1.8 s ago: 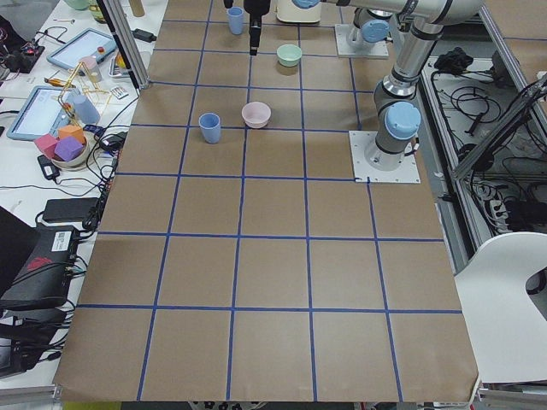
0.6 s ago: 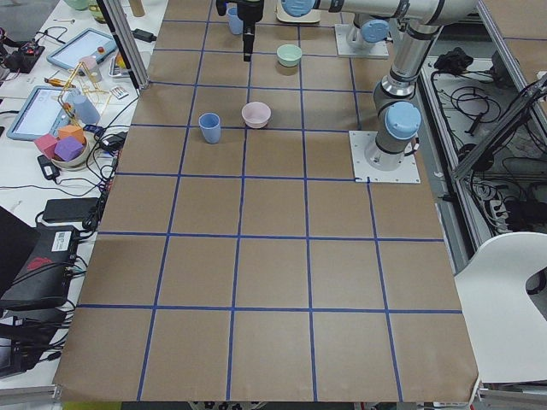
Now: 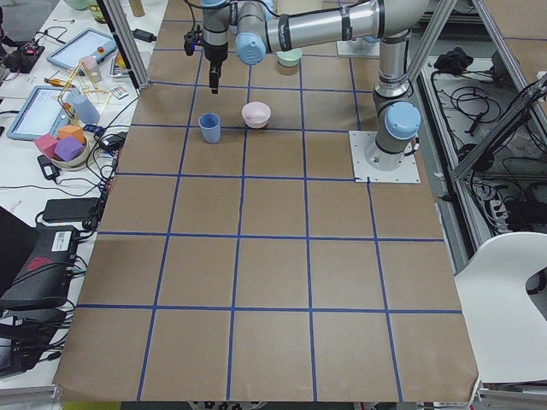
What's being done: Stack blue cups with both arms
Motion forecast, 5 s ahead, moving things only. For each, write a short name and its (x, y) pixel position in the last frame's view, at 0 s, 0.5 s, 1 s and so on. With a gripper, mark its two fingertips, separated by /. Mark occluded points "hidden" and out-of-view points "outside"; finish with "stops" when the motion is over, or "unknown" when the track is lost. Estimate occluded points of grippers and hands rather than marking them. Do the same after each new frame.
blue cup: (210, 128) (210, 128) (210, 127) (209, 124) (209, 119) (225, 96) (239, 78) (249, 70) (258, 71) (267, 73) (278, 76)
robot's left gripper: (214, 96)/(217, 79) (204, 116)/(210, 100) (206, 124)/(211, 111) (208, 119)/(209, 118) (211, 109)/(211, 108) (226, 88)/(226, 88) (239, 67)/(239, 67) (247, 62)/(247, 62) (252, 64)/(252, 64) (274, 68)/(274, 67) (282, 70)/(282, 69)
robot's right gripper: outside outside outside (241, 2)/outside (234, 11)/(233, 1) (235, 18)/(235, 10) (237, 16)/(236, 15) (236, 10)/(236, 9) (236, 6)/(236, 6) stops

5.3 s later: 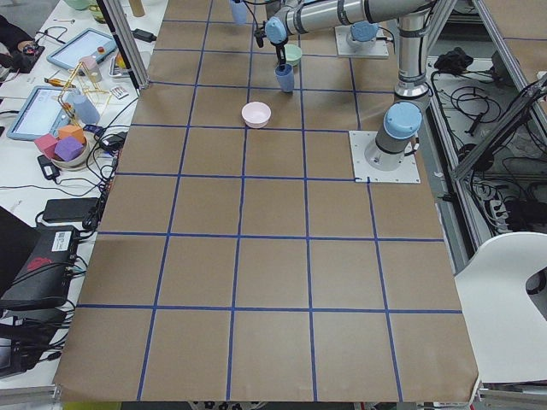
blue cup: (238, 10) (240, 11) hidden hidden (269, 22) (276, 34) (284, 46) (288, 55) (289, 60) (290, 66) (290, 66)
robot's left gripper: (282, 70)/(282, 70) (277, 69)/(275, 60) (251, 64)/(248, 49) (235, 58)/(238, 40) (245, 52)/(249, 35) (253, 56)/(256, 39) (255, 56)/(257, 40) (255, 57)/(258, 41) (255, 57)/(258, 41) (256, 57)/(258, 40) (262, 57)/(264, 41)
robot's right gripper: (239, 6)/(239, 6) (240, 7)/(239, 6) (241, 7)/(241, 7) (253, 9)/(252, 8) (271, 17)/(271, 16) (283, 38)/(283, 37) (287, 45)/(287, 44) (288, 48)/(288, 47) (287, 49)/(287, 48) (281, 47)/(280, 38) (265, 23)/(265, 11)

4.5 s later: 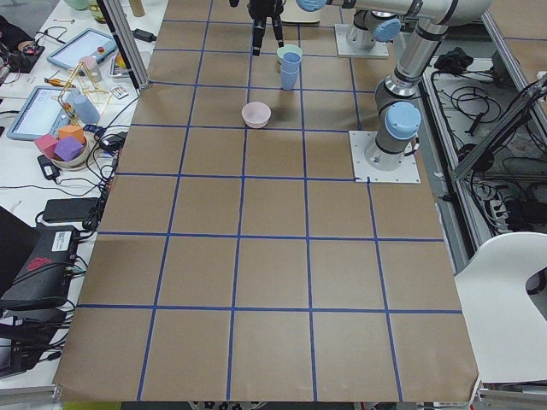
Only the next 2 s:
robot's right gripper: (282, 48)/(281, 40) (266, 24)/(266, 12) (263, 0)/outside outside outside

